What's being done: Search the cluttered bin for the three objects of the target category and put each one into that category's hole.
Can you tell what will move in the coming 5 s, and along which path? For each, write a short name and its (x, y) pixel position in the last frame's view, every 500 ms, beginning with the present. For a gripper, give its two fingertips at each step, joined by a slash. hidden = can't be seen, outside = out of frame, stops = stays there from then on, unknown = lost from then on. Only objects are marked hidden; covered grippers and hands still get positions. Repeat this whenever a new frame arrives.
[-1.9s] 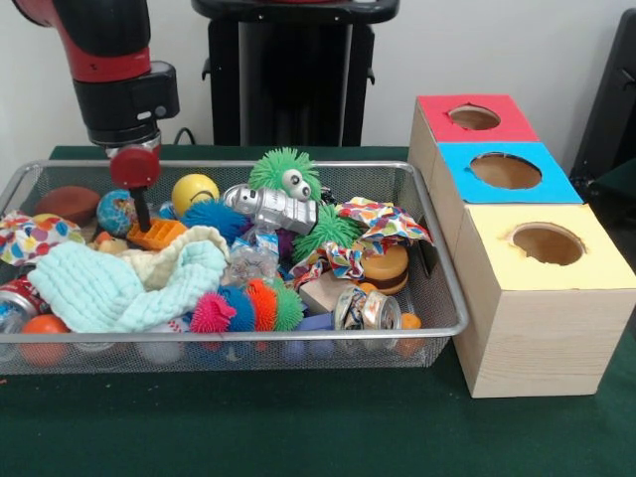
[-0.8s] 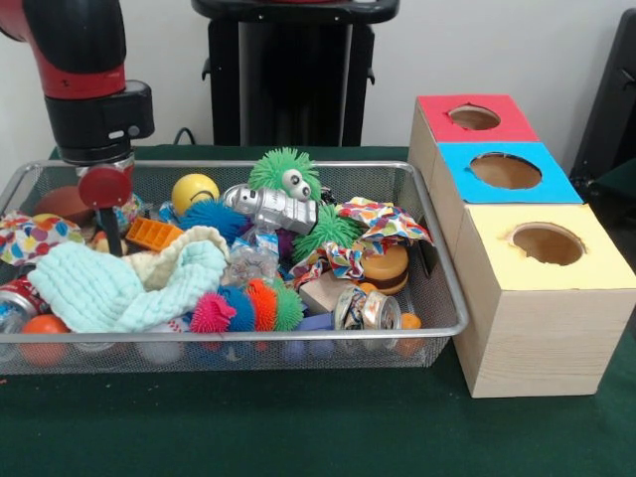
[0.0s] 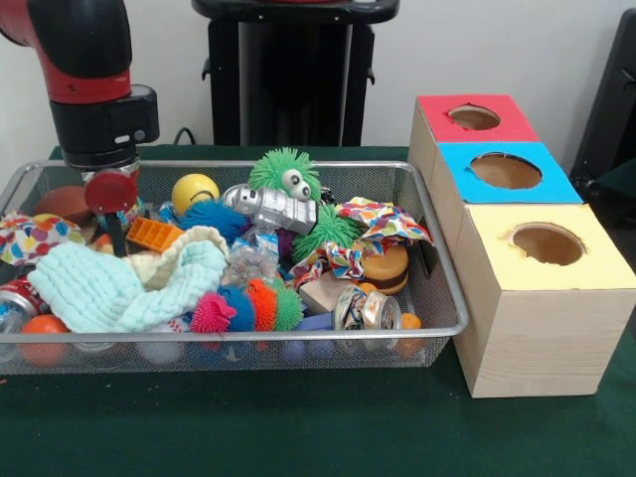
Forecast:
cream cloth: (169, 258) (170, 261) (170, 261) (169, 261) (166, 260) (155, 256) (111, 243) (97, 239) (122, 237) (177, 226) (237, 229)
polka-dot wrapping paper: (37, 238) (37, 238) (37, 238) (37, 238) (37, 238) (33, 241) (19, 237) (15, 236) (26, 246) stops
yellow plush duck: (107, 251) (102, 256) hidden hidden hidden hidden hidden hidden hidden (88, 253) (88, 253)
orange toy brick: (156, 236) (155, 237) (153, 237) (153, 237) (153, 236) (154, 233) (148, 235) (146, 236) (159, 245) (147, 241) (140, 254)
gripper: (118, 262)/(114, 247) (122, 278)/(115, 263) (119, 287)/(114, 277) (114, 285)/(114, 285) (111, 283)/(111, 283) (81, 249)/(81, 249) (45, 217)/(45, 217) (42, 213)/(42, 213) (105, 197)/(105, 197) (203, 179)/(203, 179) (266, 177)/(266, 177)

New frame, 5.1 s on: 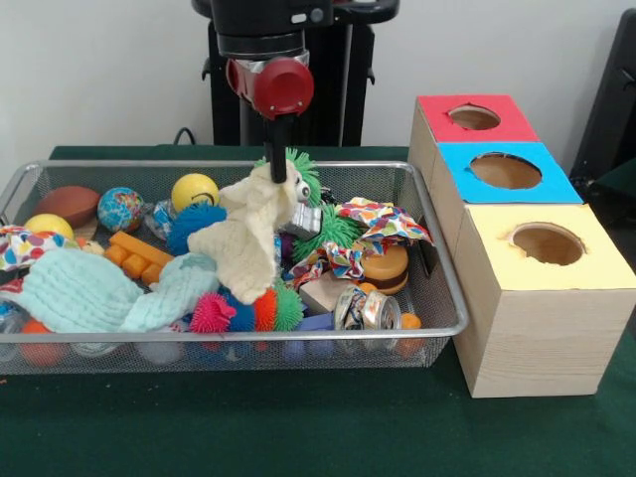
cream cloth: (249, 231) (265, 238) (273, 253) (275, 261) stops
gripper: (269, 178)/(269, 178) (289, 192)/(289, 192) (293, 205)/(291, 203) (299, 214)/(290, 199) (147, 204)/(151, 190) (38, 178)/(47, 164) (80, 194)/(85, 179) (122, 211)/(125, 195) (133, 225)/(136, 208) (143, 235)/(145, 219) (131, 231)/(134, 214)

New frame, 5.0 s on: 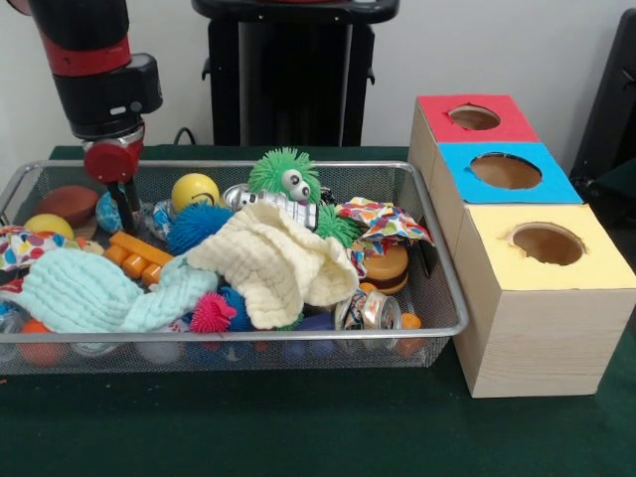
gripper: (129, 229)/(131, 212) (119, 211)/(120, 194) (65, 218)/(69, 202) (32, 231)/(40, 215) (42, 246)/(49, 230) (44, 251)/(51, 235) (79, 236)/(82, 220) (99, 231)/(100, 215) (108, 247)/(111, 230) (112, 261)/(115, 245) (98, 250)/(100, 234)

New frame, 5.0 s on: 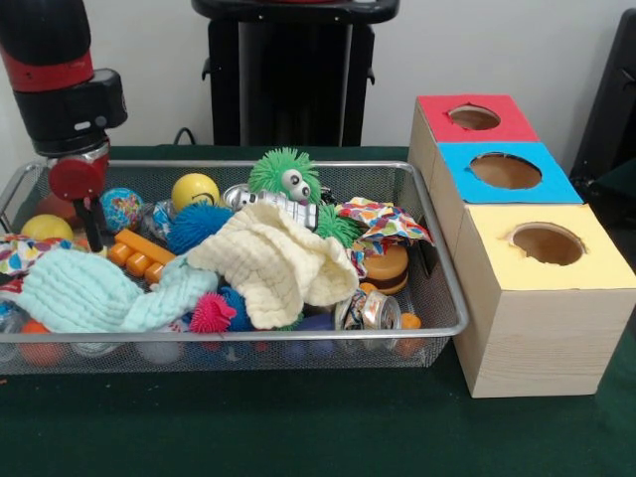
polka-dot wrapping paper: (28, 254) (28, 254) (27, 254) (26, 254) (27, 254) (24, 256) (33, 255) (44, 251) (32, 257) (25, 262) (25, 261)
gripper: (98, 250)/(100, 234) (72, 220)/(73, 204) (46, 231)/(49, 214) (56, 241)/(60, 224) (58, 241)/(61, 224) (55, 251)/(58, 235) (71, 265)/(74, 249) (83, 263)/(85, 247) (75, 266)/(79, 250) (69, 288)/(74, 273) (69, 288)/(74, 273)

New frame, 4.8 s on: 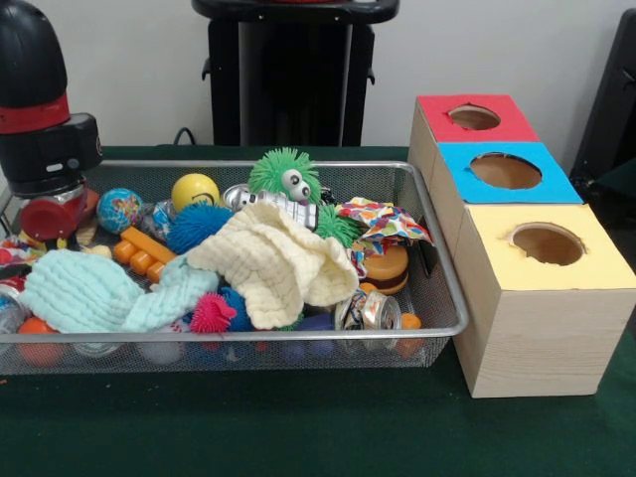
polka-dot wrapping paper: (24, 262) (26, 259) (26, 259) (31, 251) (33, 198) (23, 154) (75, 132) (125, 137) (167, 145) (215, 152) (254, 151)
yellow plush duck: (94, 260) (99, 259) (99, 259) (102, 242) (94, 181) (79, 135) (146, 118) (196, 123) (237, 130) (284, 134) (321, 133)
gripper: (69, 288)/(74, 273) (71, 284)/(71, 283) (70, 284)/(70, 284) (75, 268)/(75, 268) (71, 208)/(71, 208) (44, 156)/(44, 156) (114, 137)/(114, 137) (190, 142)/(190, 142) (199, 148)/(199, 148) (254, 155)/(254, 155) (293, 152)/(293, 152)

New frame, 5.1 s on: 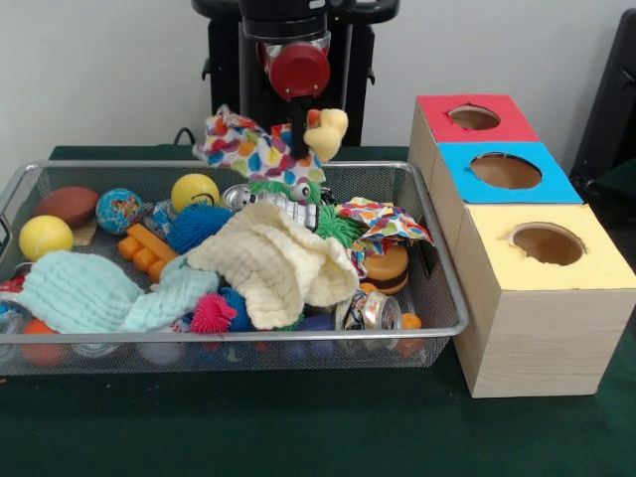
polka-dot wrapping paper: (257, 151) (296, 198) (325, 202) (336, 204) stops
yellow plush duck: (325, 133) (348, 233) stops
gripper: (293, 152)/(293, 152) (268, 161)/(262, 146) (239, 159)/(236, 143) (271, 159)/(268, 145) (346, 159)/(339, 144) (303, 181)/(295, 166) (187, 186)/(178, 170) (140, 202)/(116, 186) (163, 229)/(126, 216) (192, 248)/(148, 236) (256, 242)/(208, 232)

